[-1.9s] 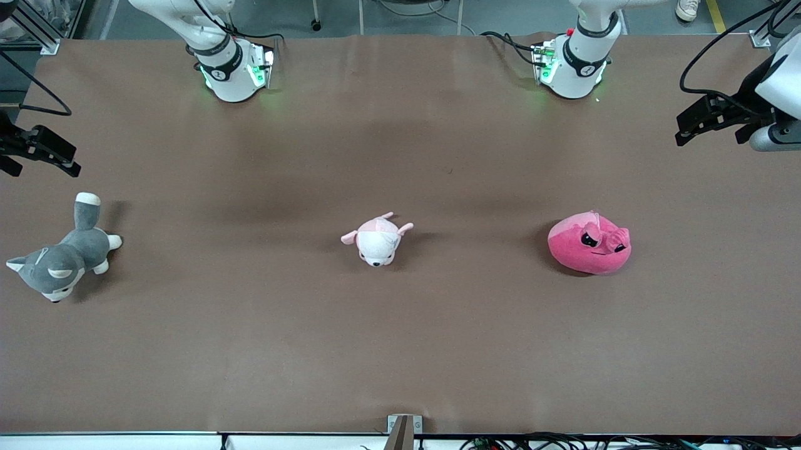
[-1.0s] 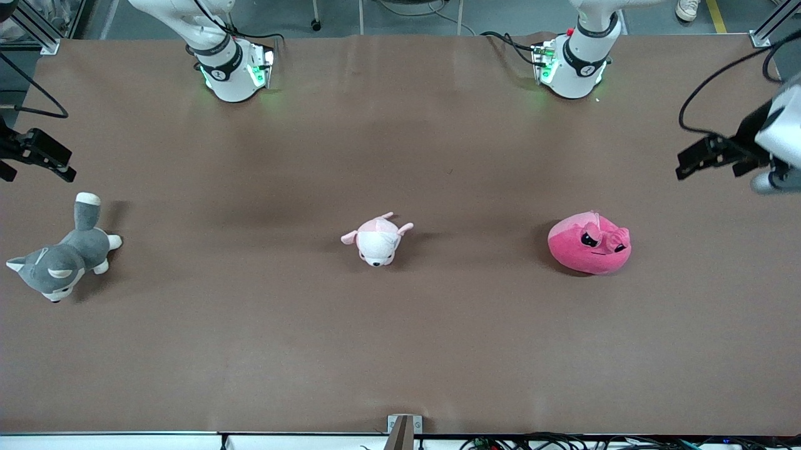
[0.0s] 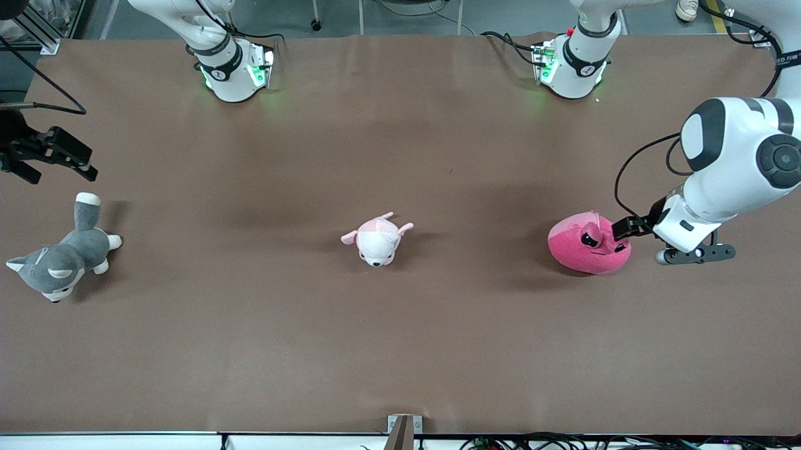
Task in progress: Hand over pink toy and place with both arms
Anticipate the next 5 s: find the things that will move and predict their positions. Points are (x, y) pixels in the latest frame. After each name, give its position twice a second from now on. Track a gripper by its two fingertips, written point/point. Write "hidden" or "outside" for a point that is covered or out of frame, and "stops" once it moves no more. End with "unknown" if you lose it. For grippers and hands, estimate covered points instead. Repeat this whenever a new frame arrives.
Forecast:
bright pink round plush toy: (589, 244) (589, 244) (590, 244) (598, 245) (563, 234) (482, 208) (394, 177) (384, 188) (368, 186) (357, 184) (357, 184)
robot's left gripper: (618, 237)/(655, 234) (612, 239)/(639, 236) (616, 240)/(629, 239) (620, 242)/(623, 242) (603, 215)/(606, 214) (491, 174)/(494, 174) (400, 151)/(403, 151) (383, 164)/(386, 164) (366, 164)/(369, 163) (358, 159)/(361, 158) (357, 159)/(360, 158)
robot's right gripper: (41, 180)/(94, 177) (68, 182)/(112, 177) (90, 181)/(133, 176) (128, 176)/(169, 166) (177, 165)/(207, 154) (198, 157)/(216, 151) (210, 152)/(227, 144) (247, 141)/(267, 134) (281, 140)/(304, 135) (303, 149)/(326, 146) (310, 156)/(333, 152)

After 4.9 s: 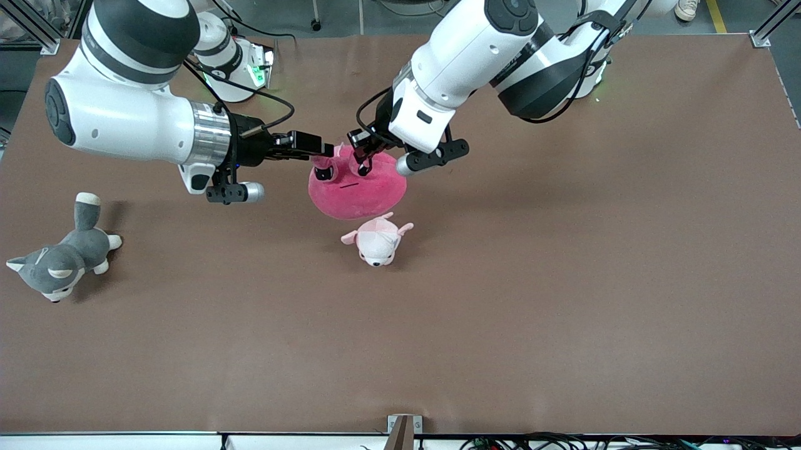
bright pink round plush toy: (357, 184) (358, 182) (357, 181) (359, 181) (327, 186) (291, 195) (243, 211) (210, 227) (208, 238) (221, 245) (225, 250)
robot's left gripper: (357, 159)/(360, 158) (356, 157)/(359, 157) (355, 156)/(357, 156) (355, 157)/(358, 156) (353, 158)/(359, 156) (366, 184)/(401, 174) (474, 237)/(515, 221) (600, 240)/(648, 232) (651, 207)/(706, 204) (684, 177)/(745, 177) (682, 148)/(739, 147)
robot's right gripper: (310, 154)/(333, 151) (311, 160)/(335, 157) (318, 166)/(338, 163) (320, 168)/(331, 166) (321, 168)/(324, 167) (291, 172)/(295, 172) (206, 196)/(209, 197) (185, 220)/(187, 220) (187, 230)/(189, 230) (193, 236)/(195, 237) (197, 244)/(198, 244)

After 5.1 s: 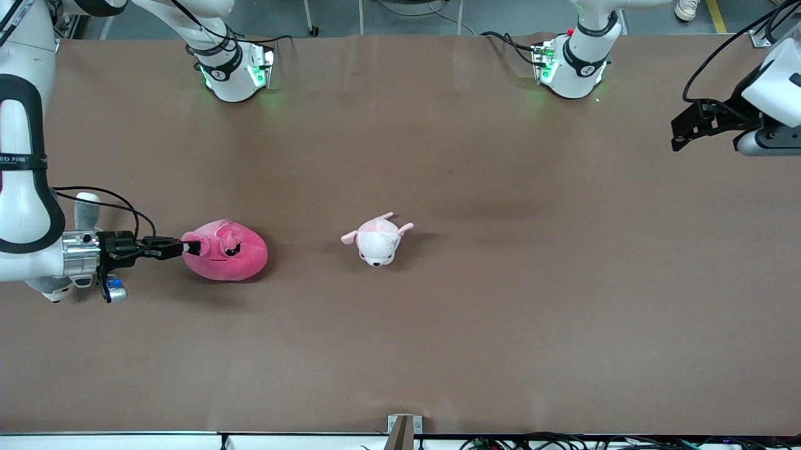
robot's left gripper: (675, 147)/(732, 146) (663, 147)/(719, 144) (670, 146)/(723, 143) (664, 145)/(717, 142) (655, 145)/(708, 141) (656, 145)/(708, 141) (656, 143)/(709, 139) (656, 142)/(709, 138) (656, 142)/(710, 138) (657, 142)/(710, 138) (663, 140)/(717, 138)
robot's right gripper: (197, 244)/(199, 245) (201, 243)/(203, 244) (205, 243)/(207, 244) (204, 244)/(206, 245) (193, 247)/(199, 251) (142, 243)/(160, 247) (90, 226)/(128, 225) (28, 233)/(78, 233) (3, 193)/(57, 193) (15, 183)/(67, 184) (24, 178)/(75, 178)

